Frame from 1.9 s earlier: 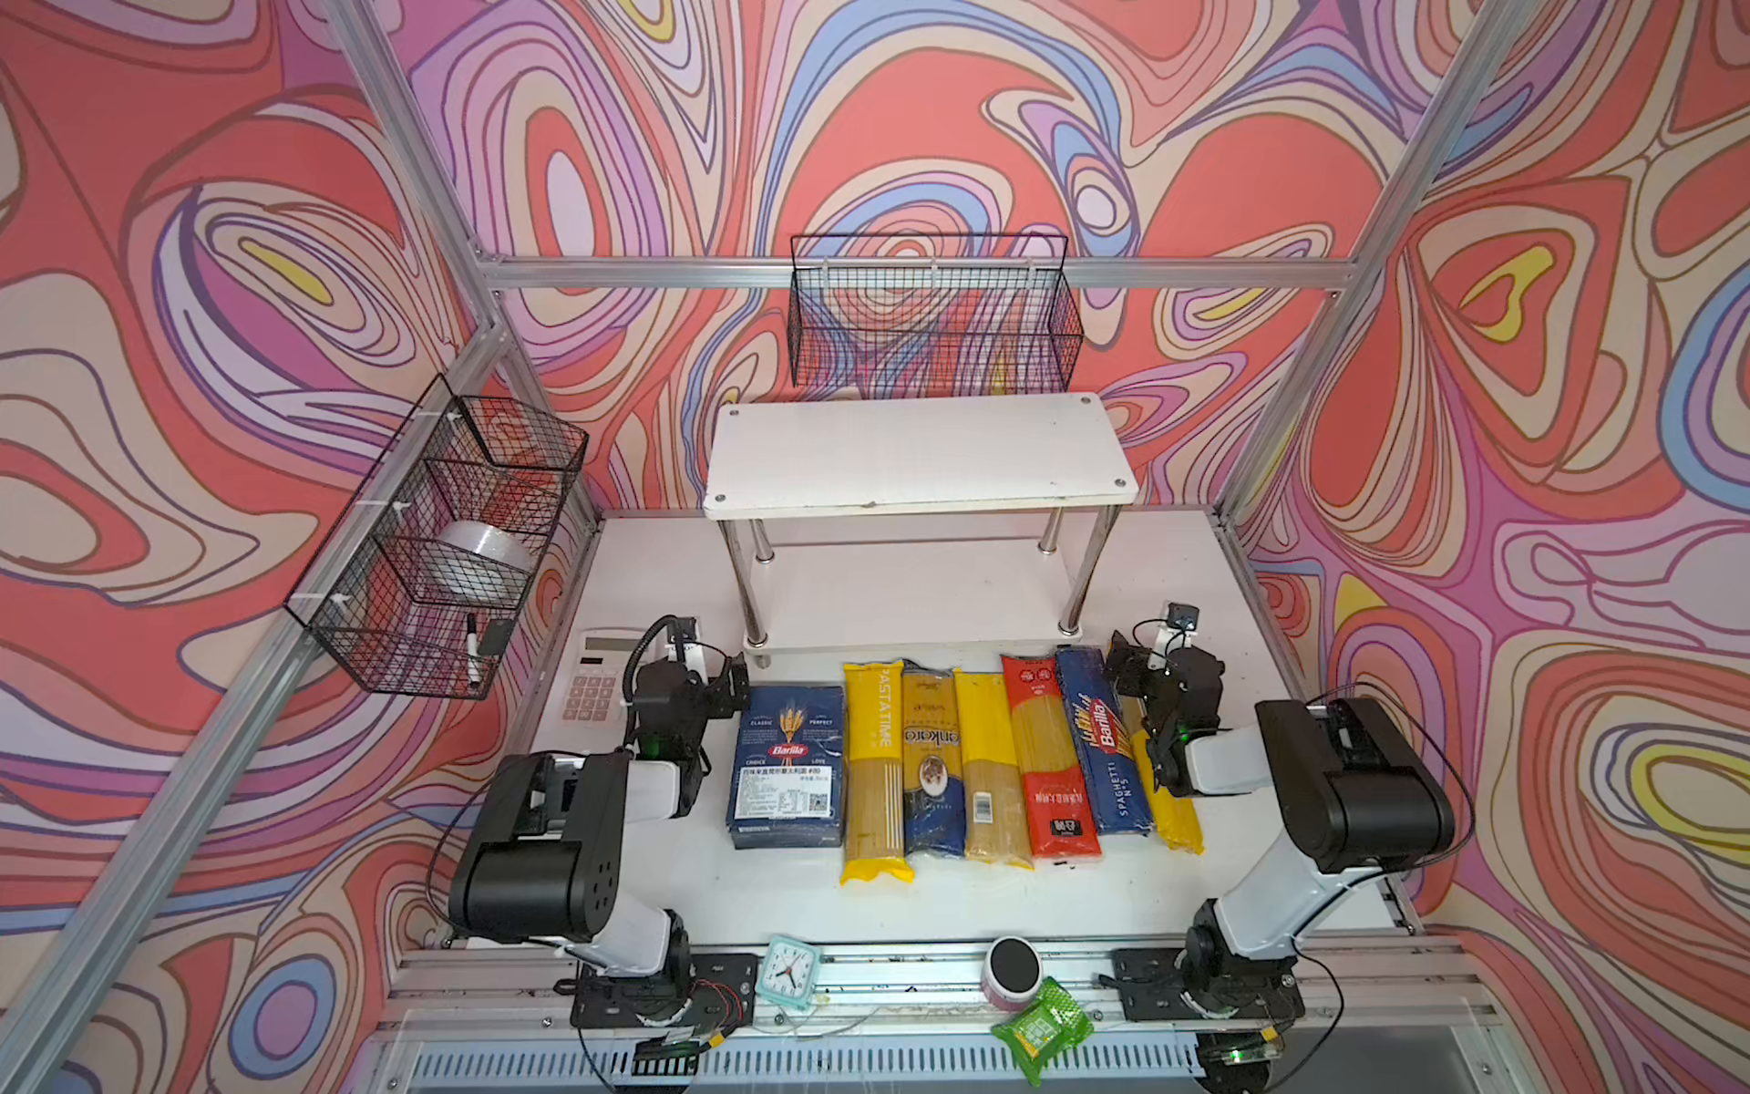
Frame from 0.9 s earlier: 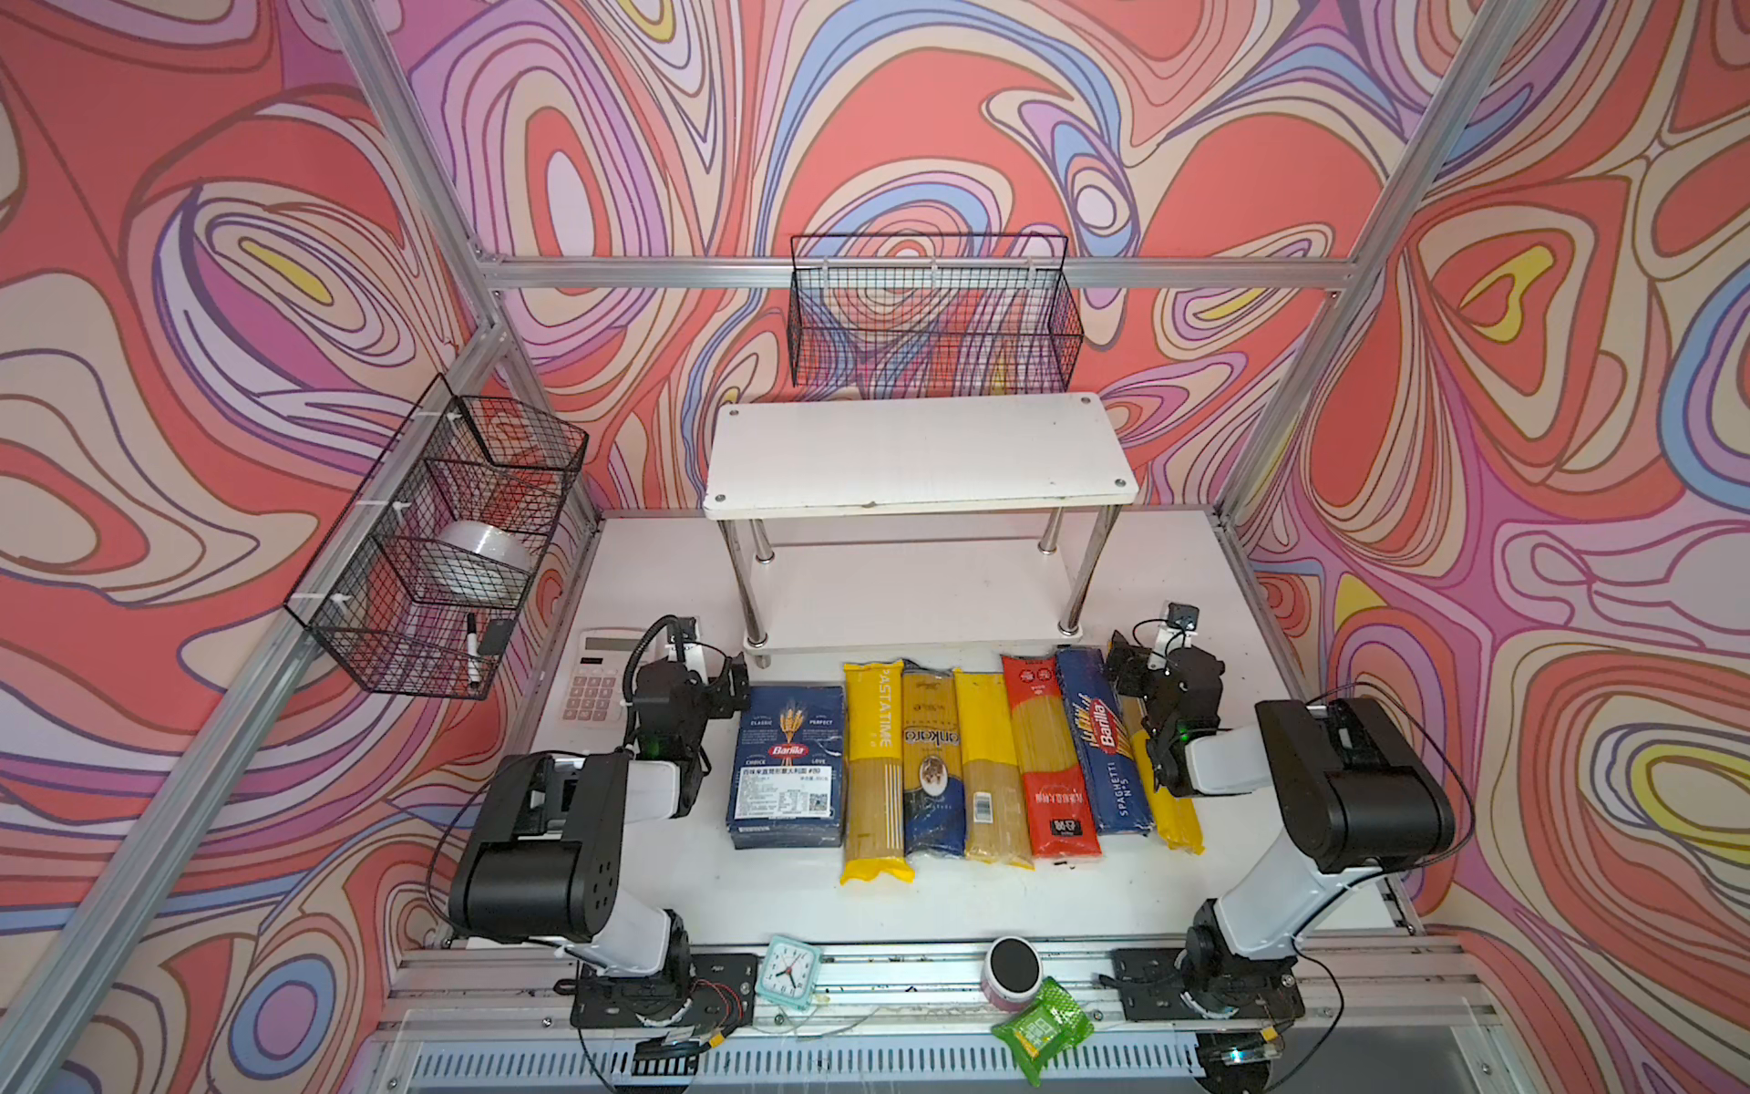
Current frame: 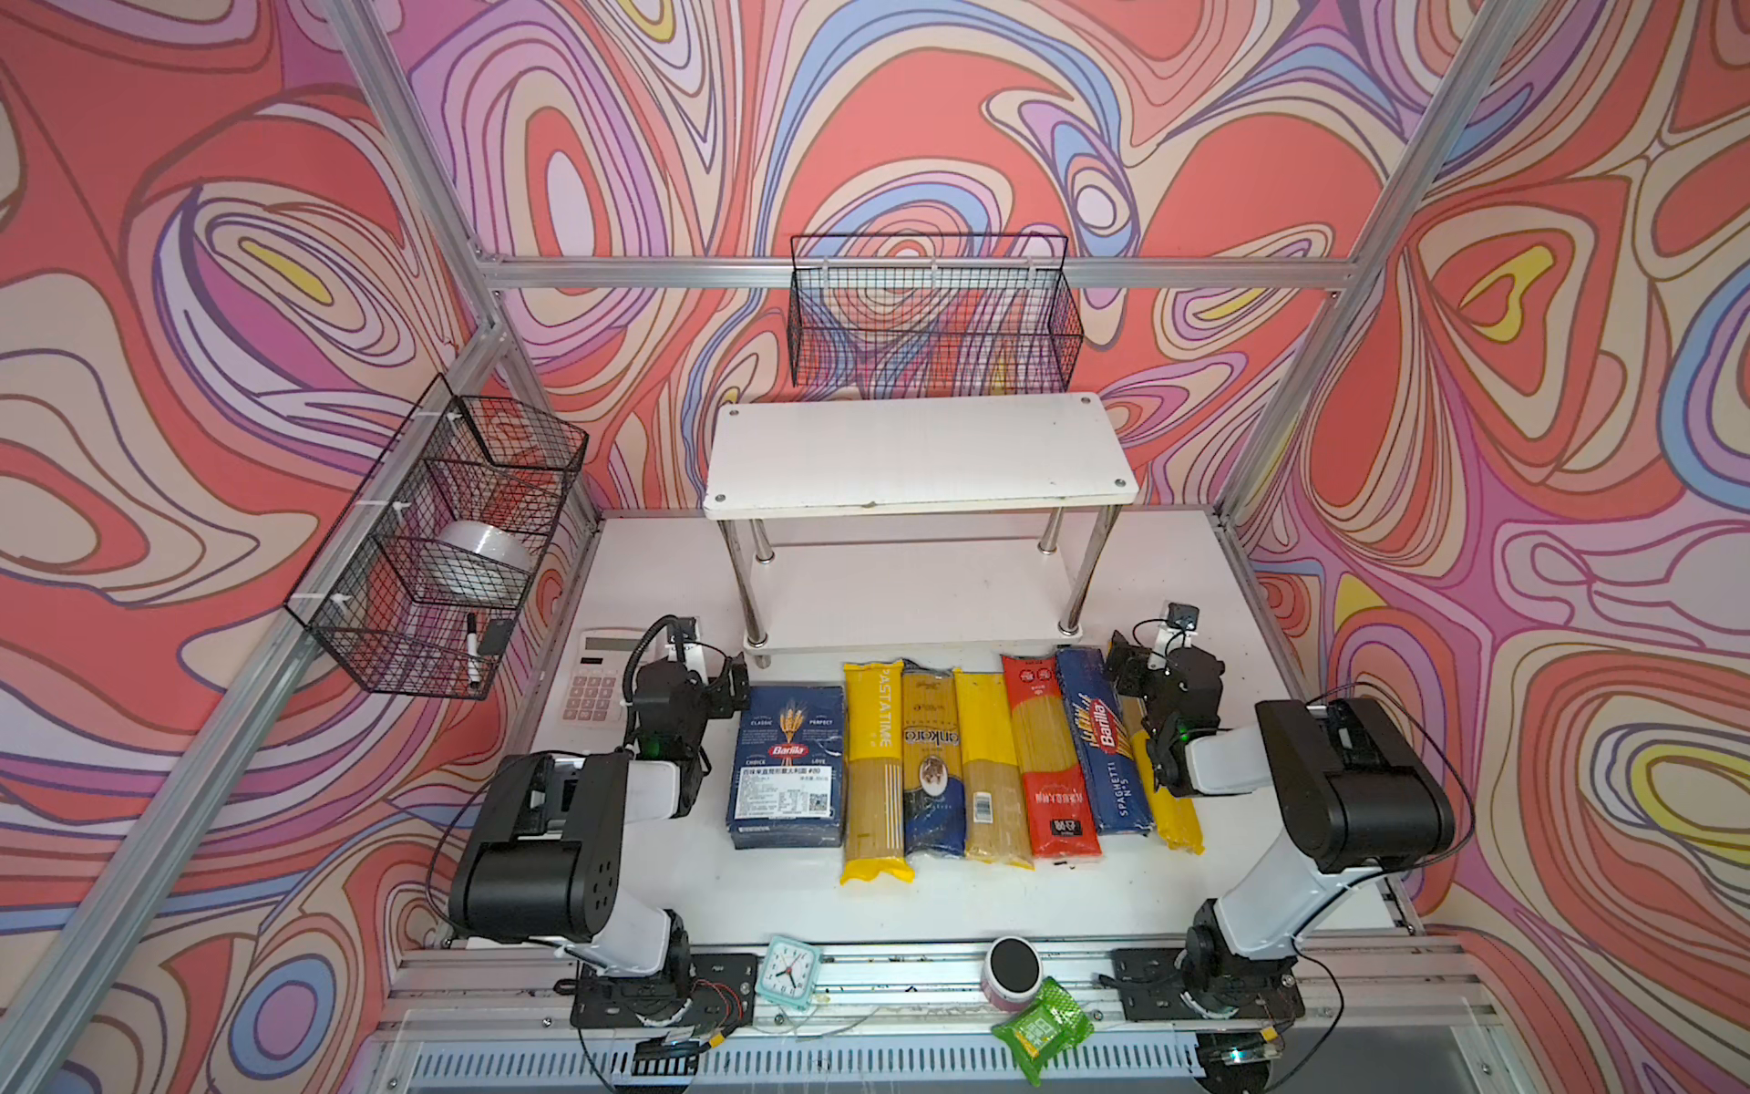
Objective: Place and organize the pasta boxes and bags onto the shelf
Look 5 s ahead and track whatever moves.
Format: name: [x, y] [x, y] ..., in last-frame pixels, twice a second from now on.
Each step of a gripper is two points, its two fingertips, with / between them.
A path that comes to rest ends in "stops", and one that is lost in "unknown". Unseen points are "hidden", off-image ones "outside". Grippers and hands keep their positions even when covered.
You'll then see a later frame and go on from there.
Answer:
robot's left gripper: [675, 657]/[742, 656] [686, 614]/[753, 617] [724, 668]/[788, 681] [742, 682]/[803, 699] stops
robot's right gripper: [1115, 635]/[1175, 644] [1128, 564]/[1182, 576] [1060, 668]/[1115, 671] [1026, 725]/[1080, 724] [1023, 749]/[1077, 748] [1017, 754]/[1071, 754] [1028, 761]/[1085, 761] stops

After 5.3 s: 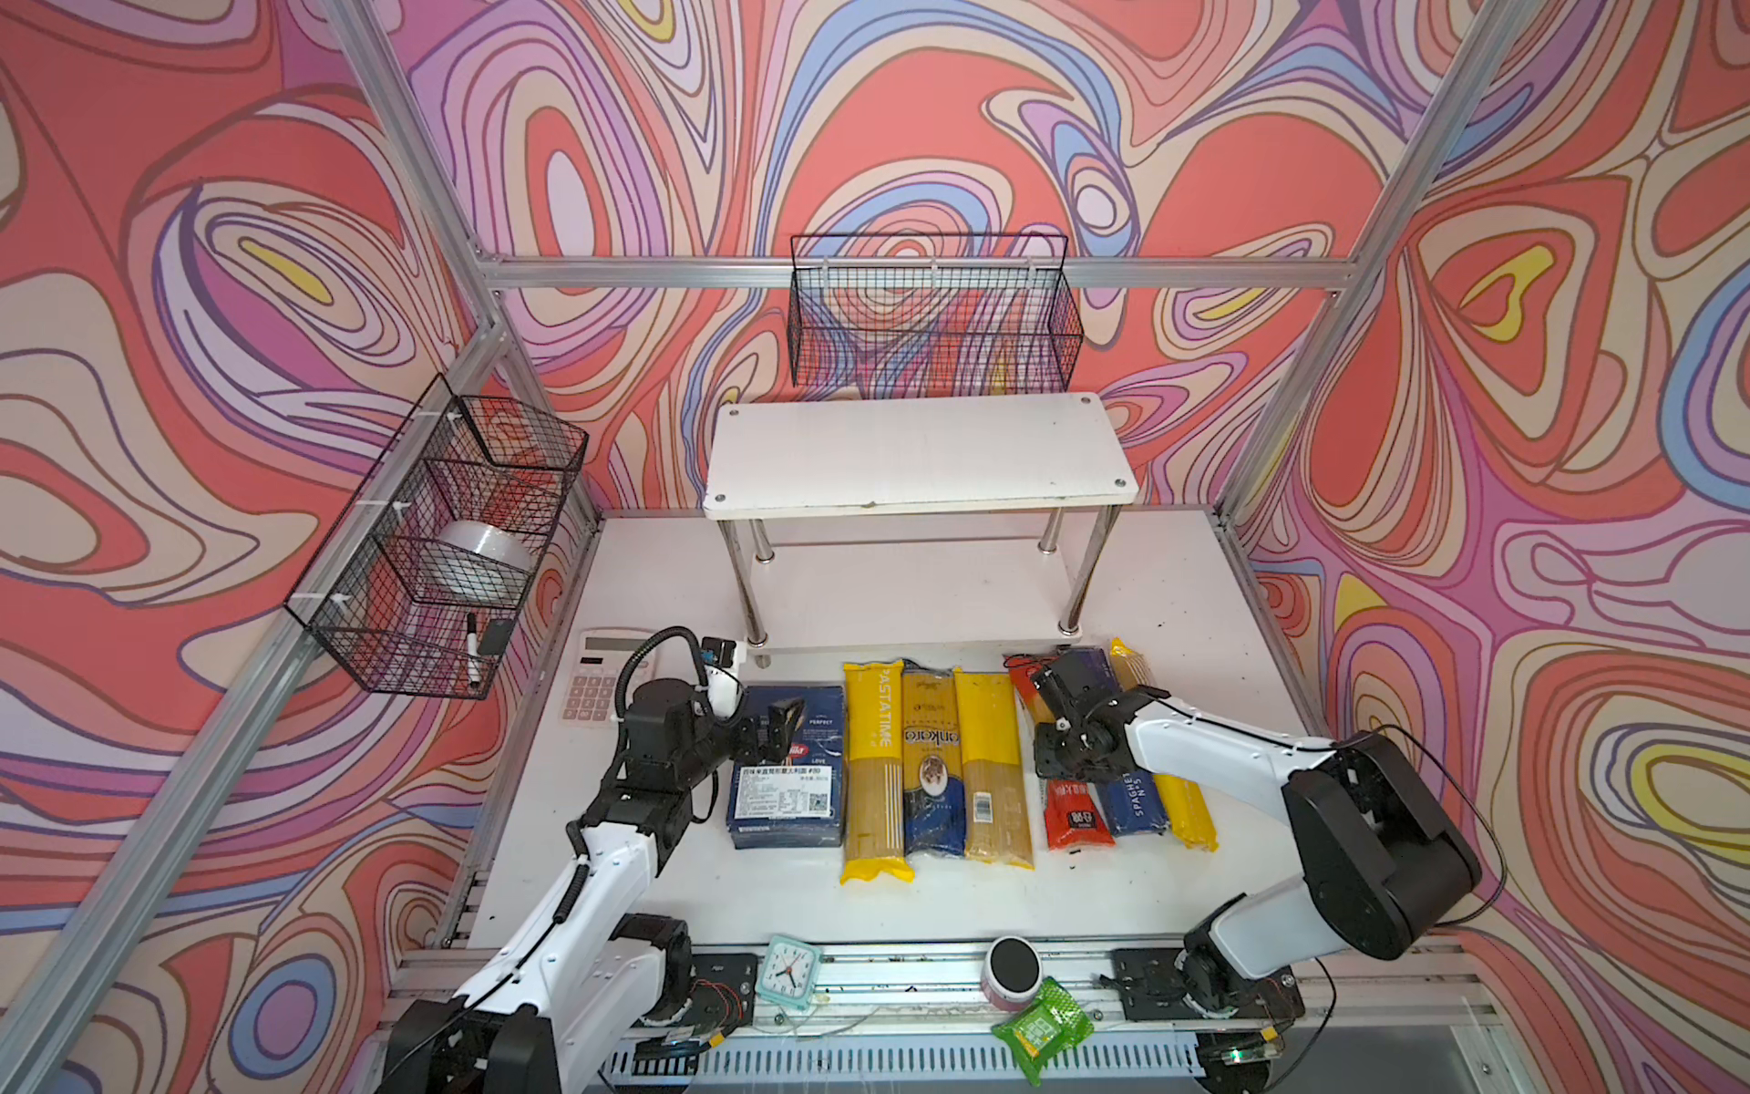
red spaghetti bag: [1061, 749] [1061, 749] [1064, 760] [1060, 738] [1055, 711] [1041, 678] [1027, 640] [1017, 595] [1012, 542] [1044, 495] [1075, 456]
robot's right gripper: [1043, 763]/[1071, 765] [1046, 763]/[1066, 765] [1052, 773]/[1068, 775] [1045, 756]/[1060, 757] [1044, 723]/[1057, 723] [1025, 683]/[1037, 681] [1025, 660]/[1036, 657] [1019, 610]/[1030, 606] [1008, 560]/[1020, 557] [1040, 504]/[1053, 502] [1071, 468]/[1085, 467]

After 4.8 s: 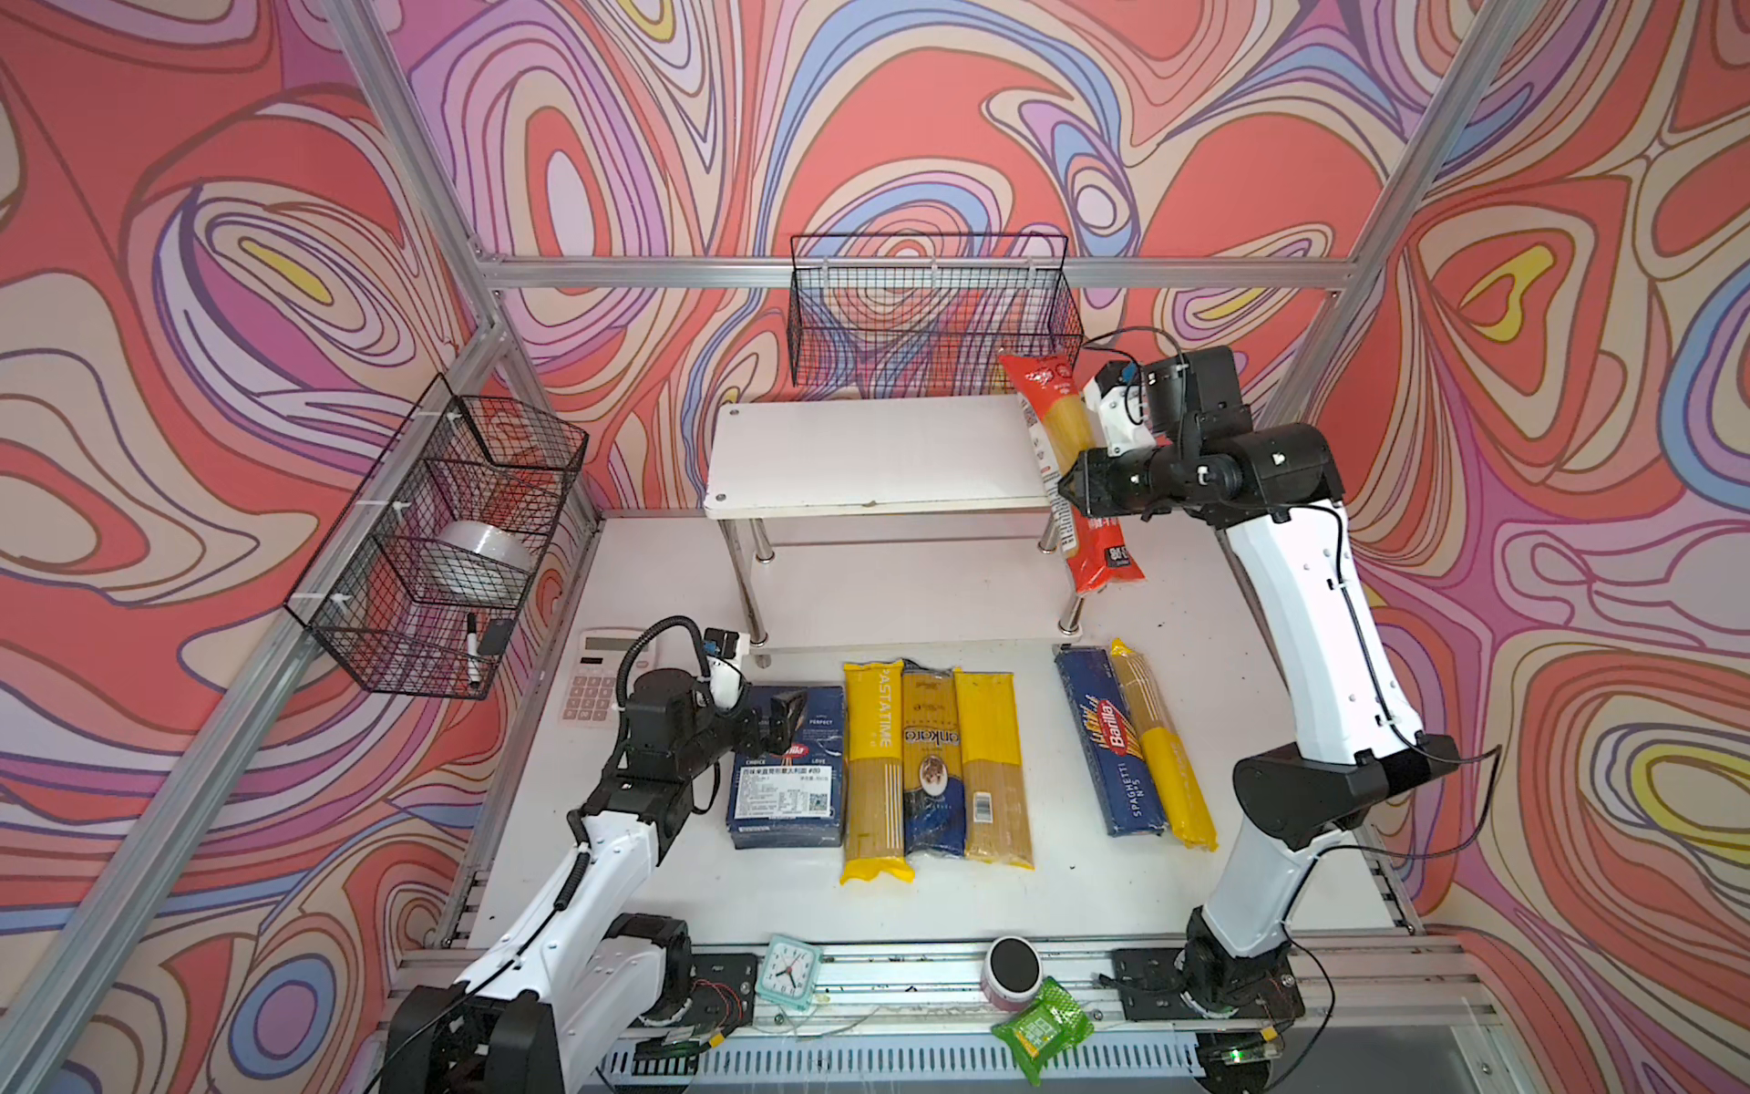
red spaghetti bag: [1069, 468] [1083, 438] [1088, 429] [1086, 439] [1088, 463] stops
robot's right gripper: [1065, 486]/[1078, 485] [1076, 456]/[1090, 456] [1078, 447]/[1093, 446] [1068, 440]/[1097, 440] [1070, 432]/[1106, 433] [1082, 410]/[1122, 411] [1126, 505]/[1164, 501] [1073, 608]/[1098, 605] [1064, 591]/[1090, 587] [1060, 581]/[1088, 579] [1048, 559]/[1076, 558]

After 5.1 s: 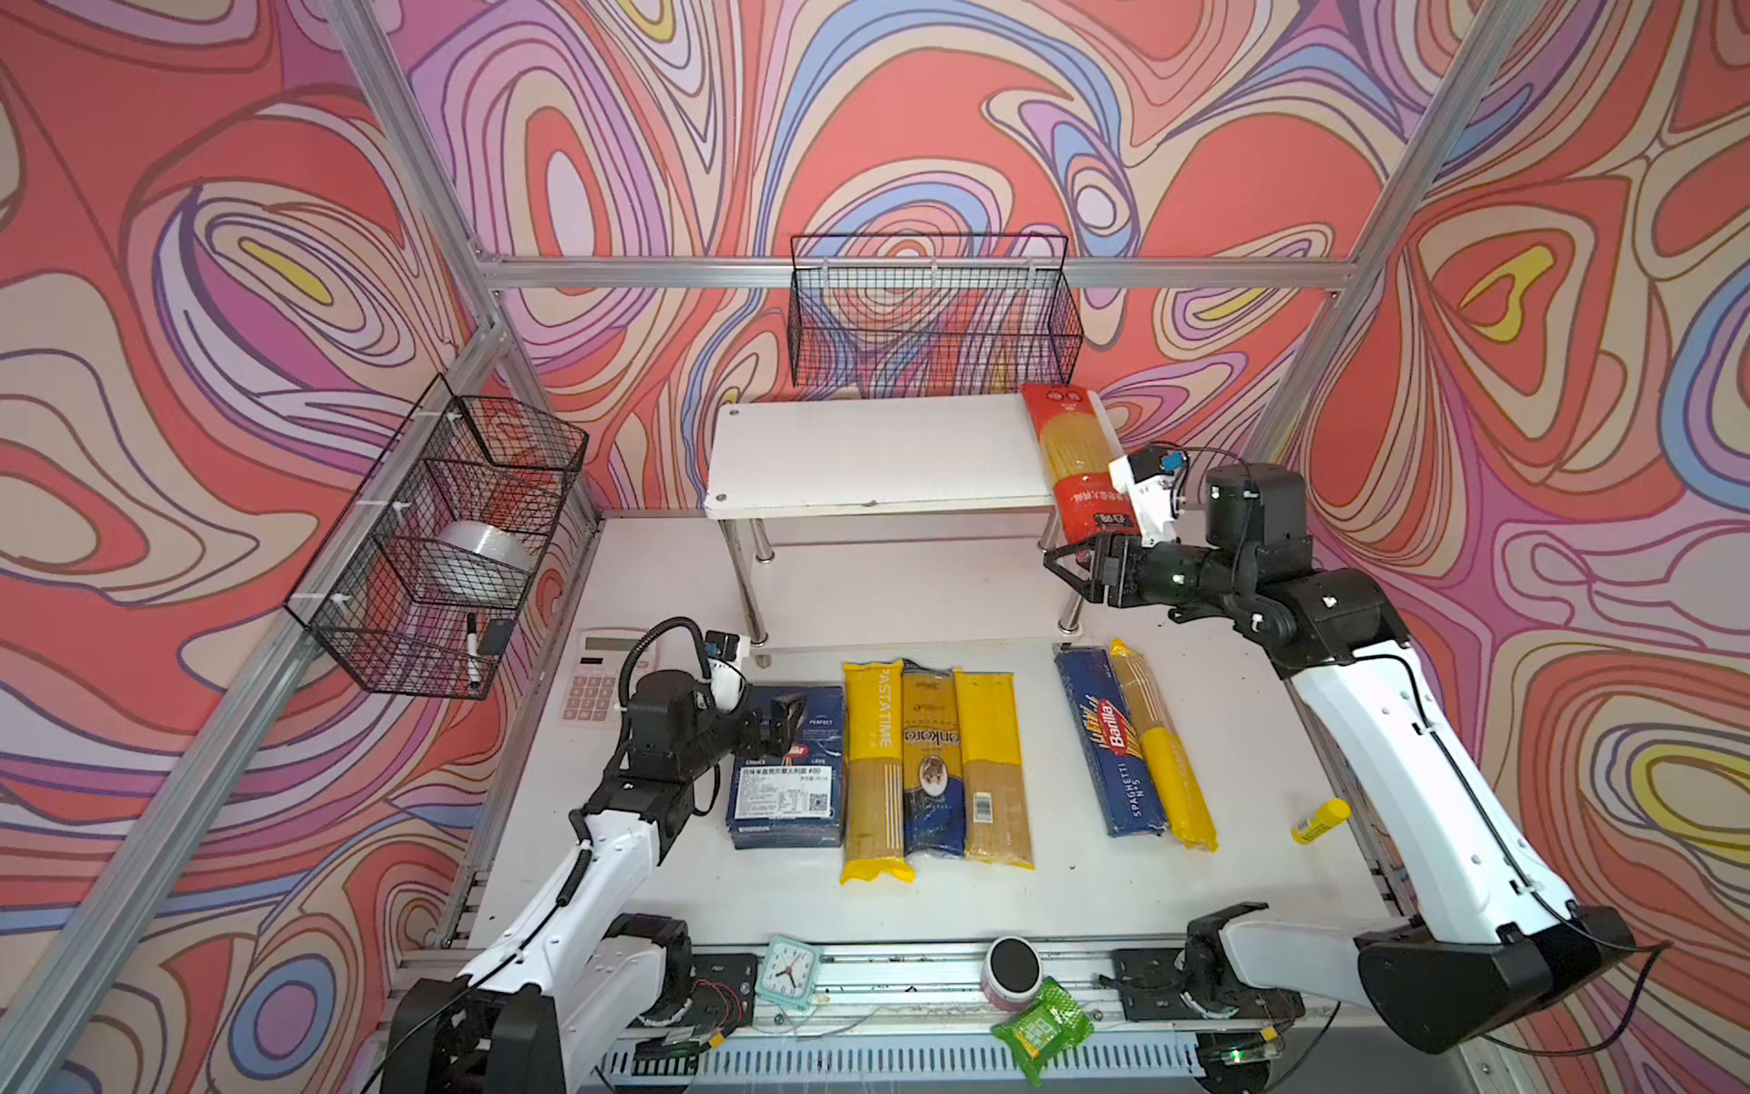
robot's right gripper: [1047, 557]/[1075, 556] [1039, 545]/[1069, 545] [1058, 567]/[1091, 560] [1058, 630]/[1087, 621] [1052, 708]/[1085, 709] [1079, 710]/[1126, 722] [1074, 697]/[1122, 709] [1091, 693]/[1139, 710] [1080, 702]/[1127, 719] [1080, 720]/[1127, 738] [1061, 733]/[1105, 751]

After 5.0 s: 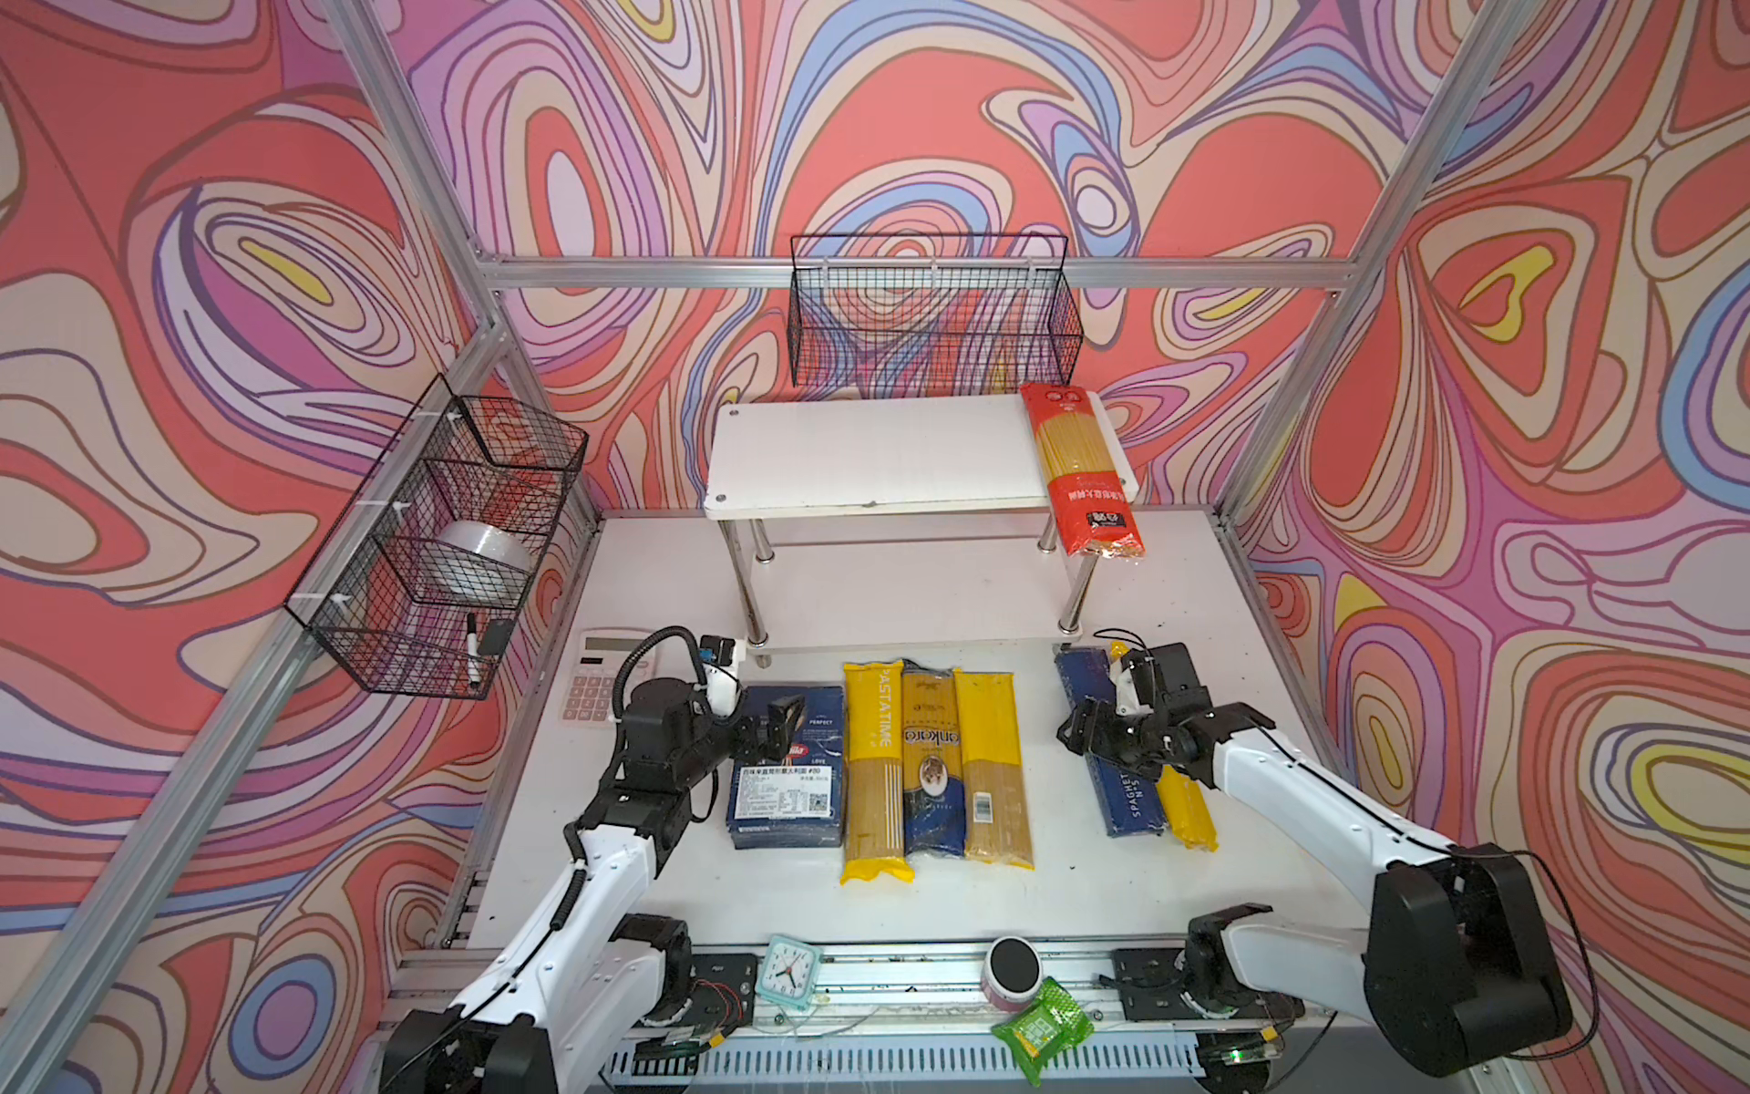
blue Barilla spaghetti bag: [1110, 738] [1107, 739] [1094, 741] [1091, 741] [1091, 741] [1091, 741] [1091, 741] [1088, 741] [1083, 749] [1050, 741] [968, 738]
robot's right gripper: [1060, 734]/[1105, 752] [1078, 726]/[1132, 739] [1066, 735]/[1118, 748] [1066, 740]/[1123, 752] [1056, 747]/[1119, 760] [1061, 760]/[1119, 770] [1064, 761]/[1112, 769] [1071, 760]/[1103, 766] [1068, 770]/[1090, 775] [1037, 764]/[1058, 766] [962, 765]/[983, 758]

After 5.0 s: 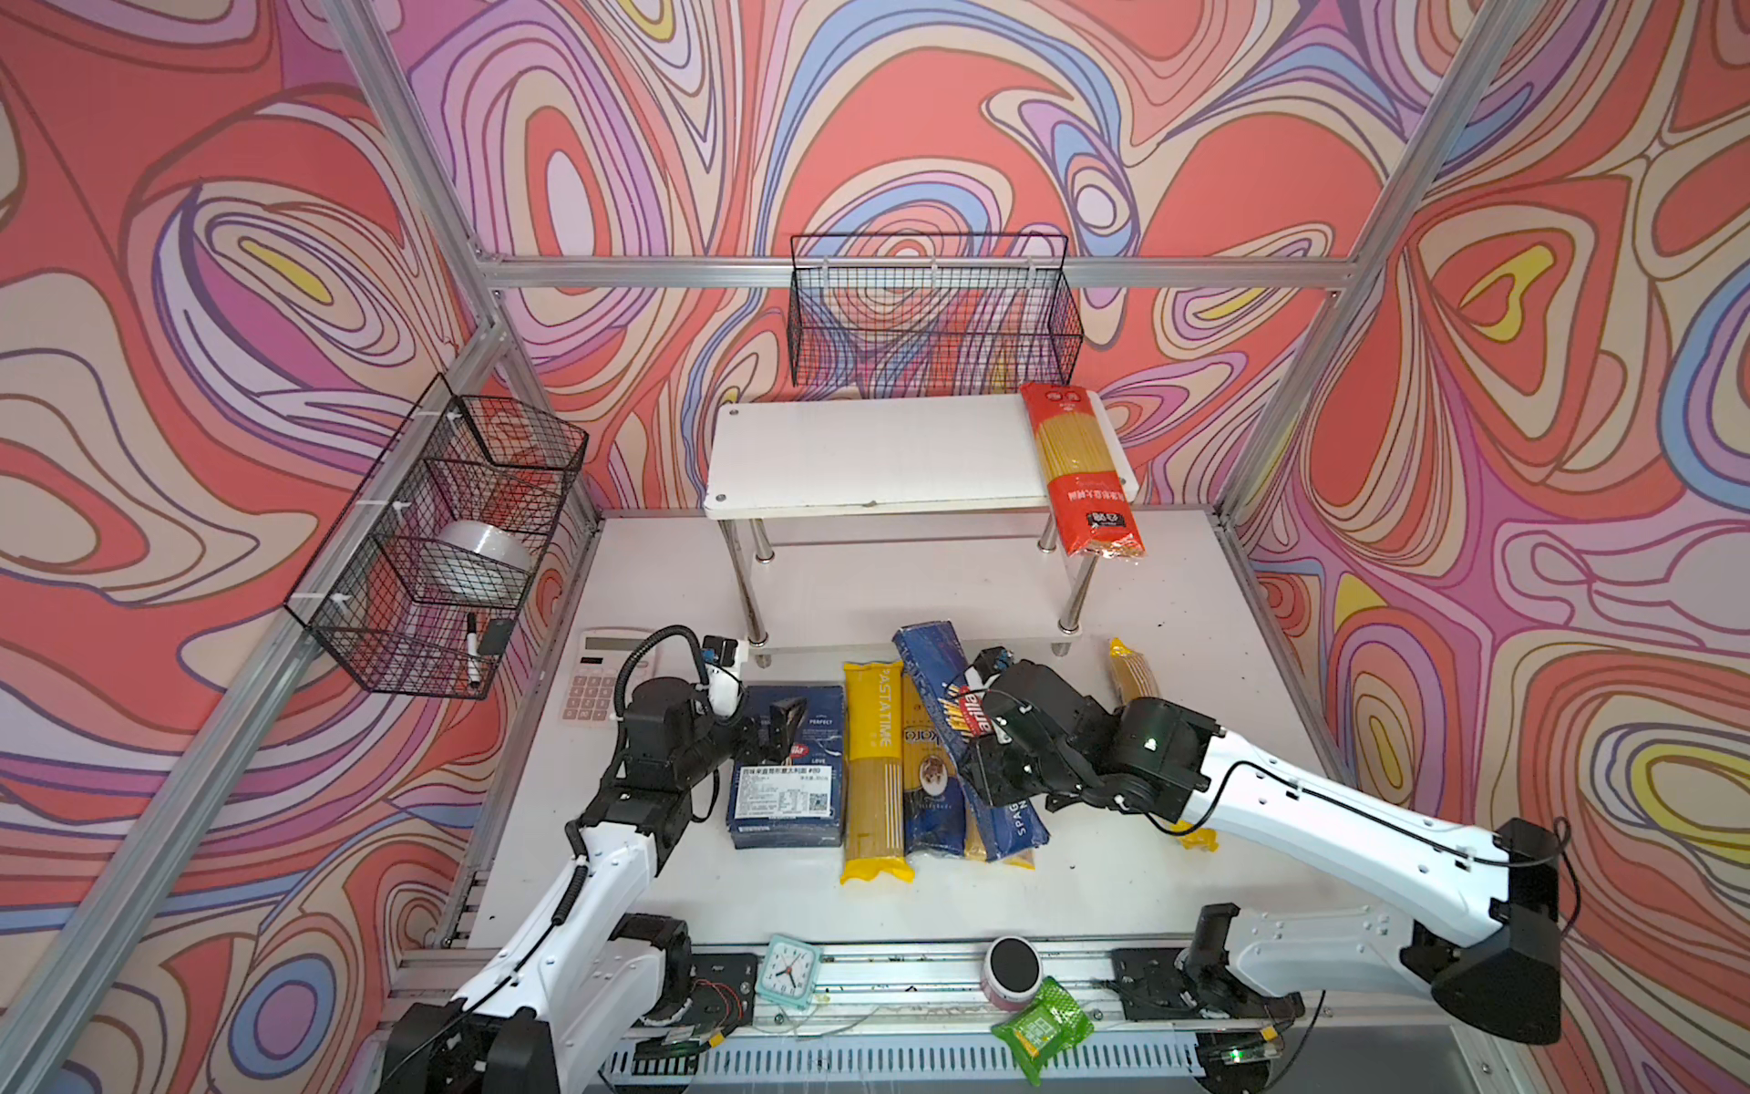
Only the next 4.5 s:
blue Barilla spaghetti bag: [968, 738] [933, 685] [924, 619] [961, 545] [991, 482] [995, 459] stops
robot's right gripper: [962, 765]/[983, 758] [927, 729]/[949, 719] [918, 649]/[943, 638] [951, 557]/[976, 550] [979, 508]/[1008, 503] [983, 482]/[1012, 479] [982, 455]/[1024, 453] [993, 428]/[1034, 426] [1022, 540]/[1047, 534] [1001, 566]/[1019, 562]

